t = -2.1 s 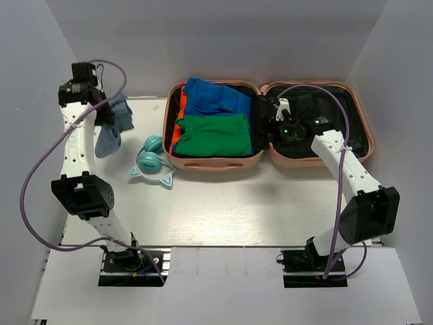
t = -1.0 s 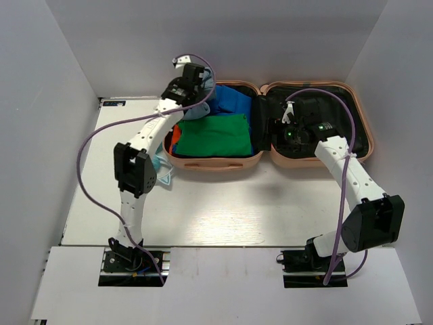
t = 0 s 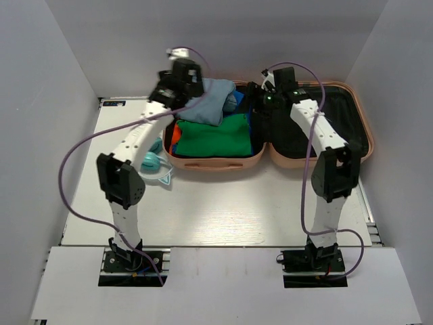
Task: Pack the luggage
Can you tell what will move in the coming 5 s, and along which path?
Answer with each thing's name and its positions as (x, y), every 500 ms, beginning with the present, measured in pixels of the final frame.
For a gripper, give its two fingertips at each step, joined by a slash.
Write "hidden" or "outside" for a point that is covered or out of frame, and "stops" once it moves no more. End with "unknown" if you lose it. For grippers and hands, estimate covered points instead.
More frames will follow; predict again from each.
grey-blue cloth: (207, 101) (208, 99) (209, 97) (215, 96) (219, 95) (216, 95) (215, 96) (213, 99) stops
robot's left gripper: (175, 92)/(198, 88) (165, 108)/(186, 105) (178, 115)/(197, 113) (187, 116)/(207, 116) (169, 116)/(191, 115) (139, 129)/(161, 124) (144, 139)/(166, 136) (151, 152)/(172, 150) (148, 157)/(169, 153) (151, 157)/(172, 155) (155, 162)/(175, 161)
robot's right gripper: (234, 113)/(248, 118) (214, 98)/(225, 105) (224, 88)/(224, 88) (233, 90)/(234, 90) (237, 92)/(245, 95) (255, 66)/(259, 67) (235, 93)/(236, 93) (229, 87)/(236, 87) (208, 79)/(216, 76) (195, 105)/(202, 102) (208, 74)/(224, 69)

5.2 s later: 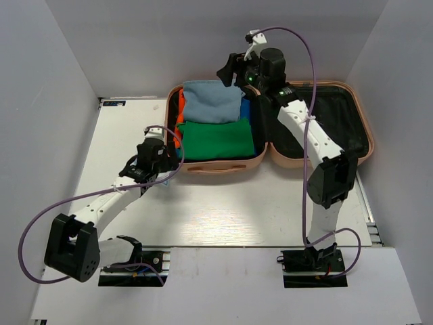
teal cat-ear headphones: (152, 161) (152, 161) (152, 161) (152, 161) (156, 153) (167, 128) (178, 103) (198, 103) (211, 114) stops
robot's left gripper: (156, 163)/(176, 162) (142, 175)/(161, 168) (132, 196)/(149, 182) (135, 189)/(148, 172) (140, 193)/(149, 180) (134, 177)/(135, 175) (131, 126)/(132, 124) (198, 123)/(200, 122) (194, 130)/(211, 117) (157, 114)/(179, 105) (152, 139)/(173, 134)
robot's right gripper: (218, 73)/(232, 70) (224, 103)/(237, 102) (229, 110)/(242, 110) (237, 124)/(252, 123) (247, 131)/(263, 130) (262, 127)/(281, 124) (273, 122)/(294, 122) (284, 125)/(306, 128) (293, 129)/(315, 134) (351, 139)/(369, 153) (346, 143)/(361, 158)

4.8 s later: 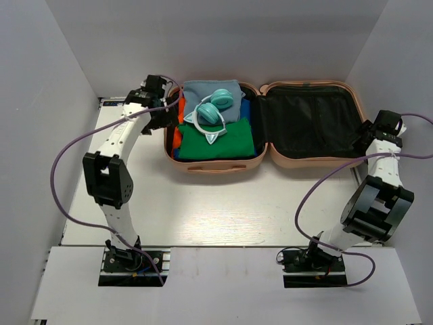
pink hard-shell suitcase: (268, 127) (268, 127) (268, 127) (270, 120) (272, 116) (274, 133) stops
grey-blue cloth: (212, 102) (212, 102) (214, 102) (213, 103) (213, 108) (215, 112) stops
teal cat-ear headphones: (210, 114) (210, 114) (211, 114) (211, 116) (214, 122) (216, 125) stops
folded green garment: (216, 140) (216, 140) (216, 141) (218, 142) (224, 148) (228, 152) stops
robot's left gripper: (152, 133)/(173, 127) (150, 143)/(171, 138) (163, 149)/(169, 147) (169, 151)/(170, 151) (175, 162)/(176, 162) (177, 167)/(179, 167) stops
robot's right gripper: (349, 145)/(365, 160) (340, 156)/(354, 170) (346, 164)/(346, 164) (348, 140)/(355, 144) (299, 115)/(300, 114) (278, 118)/(286, 115) (344, 137)/(365, 148) (350, 143)/(364, 158) (360, 134)/(375, 150) (359, 154)/(373, 170) (362, 163)/(362, 163)

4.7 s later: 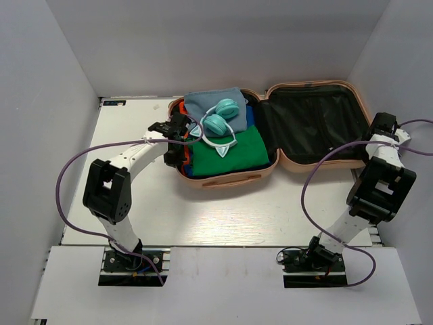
pink hard-shell suitcase: (271, 133) (271, 132) (273, 125) (275, 128) (275, 133) (269, 134) (257, 135) (247, 138) (244, 137) (241, 125) (225, 115)
grey-blue cloth: (216, 112) (216, 112) (216, 112) (217, 112) (217, 112) (213, 111) (202, 112) (189, 115) (184, 116) (178, 116) (171, 117)
teal cat-ear headphones: (217, 125) (217, 125) (217, 125) (217, 125) (217, 125) (211, 125) (199, 125) (186, 128) (182, 129) (179, 130) (177, 131)
folded green garment: (228, 152) (228, 152) (228, 152) (228, 152) (227, 152) (219, 151) (204, 151) (191, 155) (188, 156) (189, 156) (191, 157)
robot's left gripper: (177, 167)/(178, 167) (177, 166)/(178, 166) (177, 166)/(179, 166) (178, 166)/(179, 166) (177, 166)/(178, 166) (165, 162)/(166, 161) (147, 161)/(148, 161) (135, 166)/(136, 166) (135, 168)/(136, 167) (141, 172)/(142, 172) (145, 181)/(146, 181)
robot's right gripper: (358, 154)/(370, 169) (362, 161)/(363, 162) (365, 124)/(373, 128) (246, 126)/(246, 126) (257, 123)/(257, 123) (326, 125)/(347, 128) (342, 135)/(363, 139) (328, 146)/(347, 148) (333, 148)/(333, 148) (338, 110)/(340, 110) (288, 75)/(296, 71)

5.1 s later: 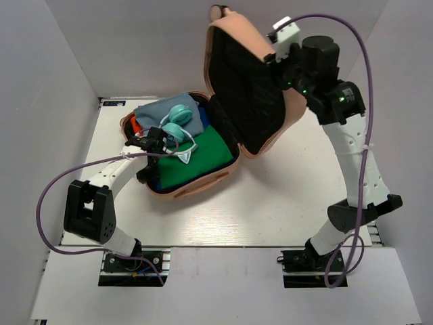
pink hard-shell suitcase: (219, 114) (201, 128) (186, 153) (182, 154) (180, 154) (190, 146) (212, 130) (221, 123) stops
grey-blue cloth: (170, 118) (157, 122) hidden hidden hidden hidden hidden hidden hidden hidden hidden
folded green garment: (192, 158) (201, 160) (189, 185) hidden hidden hidden hidden hidden hidden hidden hidden
robot's left gripper: (146, 182)/(148, 182) (165, 181)/(166, 180) (112, 210)/(134, 195) (87, 187)/(106, 167) (120, 205)/(124, 202) (142, 197)/(142, 197) (184, 196)/(184, 196) (172, 187)/(172, 187) (132, 167)/(136, 165) (133, 143)/(133, 143) (143, 149)/(143, 149)
robot's right gripper: (266, 74)/(276, 67) (186, 152)/(186, 151) (182, 146)/(194, 129) (232, 139)/(251, 132) (246, 164)/(246, 164) (255, 158)/(255, 158) (273, 134)/(273, 134) (288, 134)/(288, 134) (288, 146)/(288, 146) (285, 149)/(286, 149) (282, 143)/(288, 145)

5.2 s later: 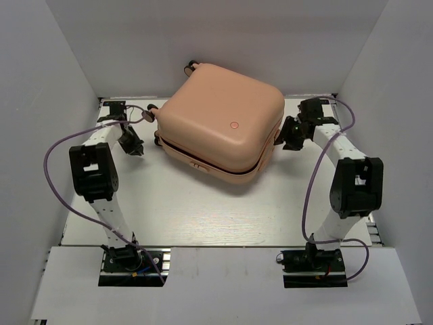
pink hard-shell suitcase: (221, 123) (219, 124) (210, 126) (194, 129) (195, 128) (203, 131) (212, 144) (215, 146) stops
robot's left gripper: (142, 154)/(143, 153) (143, 157)/(149, 153) (154, 168)/(161, 164) (134, 171)/(136, 170) (134, 151)/(134, 151) (149, 127)/(149, 127) (165, 120)/(181, 117) (106, 124)/(124, 112) (129, 205)/(146, 192) (160, 210)/(180, 199) (165, 210)/(179, 195)
robot's right gripper: (275, 144)/(283, 148) (269, 152)/(270, 152) (250, 165)/(252, 166) (253, 141)/(271, 142) (258, 126)/(273, 126) (257, 141)/(268, 137) (241, 191)/(251, 184) (255, 180)/(268, 176) (285, 138)/(299, 139) (288, 104)/(302, 105) (291, 113)/(307, 114)

